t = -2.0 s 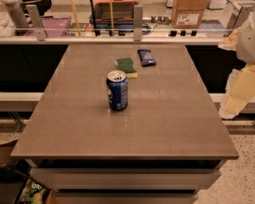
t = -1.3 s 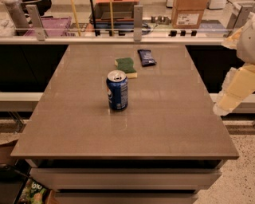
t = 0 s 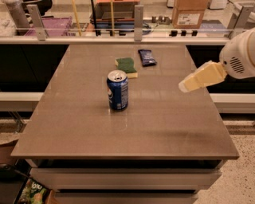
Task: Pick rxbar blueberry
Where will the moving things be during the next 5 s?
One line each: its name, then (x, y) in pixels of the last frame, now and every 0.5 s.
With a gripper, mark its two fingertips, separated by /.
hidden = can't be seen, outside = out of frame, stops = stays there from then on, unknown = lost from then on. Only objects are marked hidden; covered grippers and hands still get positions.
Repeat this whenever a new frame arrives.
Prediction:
robot gripper: (181, 87)/(230, 50) (173, 80)/(225, 53) (165, 72)/(219, 56) (163, 69)/(215, 55) (160, 66)/(210, 55) (156, 63)/(205, 54) (151, 60)/(197, 54) (145, 59)/(188, 53) (137, 58)/(178, 53) (134, 59)/(173, 54) (135, 59)/(172, 55)

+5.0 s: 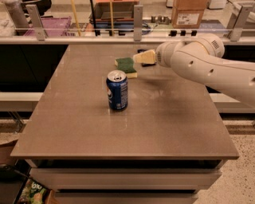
robot gripper: (135, 59)/(172, 55) (136, 56)/(173, 53) (136, 55)/(171, 52) (134, 58)/(168, 54) (134, 61)/(167, 56) (135, 61)/(166, 56) (133, 61)/(164, 56) (139, 60)/(158, 57) (142, 59)/(155, 57) (144, 59)/(154, 57) (145, 59)/(153, 57)

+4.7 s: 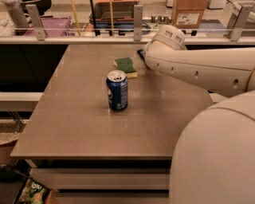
robot gripper: (145, 59)/(153, 57) (145, 59)/(153, 57) (145, 58)/(153, 57) (141, 59)/(156, 56) (131, 61)/(164, 55) (131, 59)/(164, 54) (130, 58)/(164, 54) (129, 58)/(164, 55) (130, 58)/(165, 55) (132, 59)/(165, 56) (139, 58)/(161, 56)

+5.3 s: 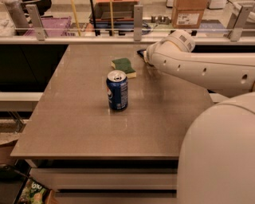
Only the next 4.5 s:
robot gripper: (145, 58)/(156, 56) (147, 58)/(155, 56) (147, 58)/(155, 56) (144, 58)/(156, 56) (138, 58)/(161, 56) (131, 59)/(165, 56) (129, 59)/(167, 56) (131, 57)/(169, 53) (137, 51)/(175, 48) (146, 40)/(186, 37)

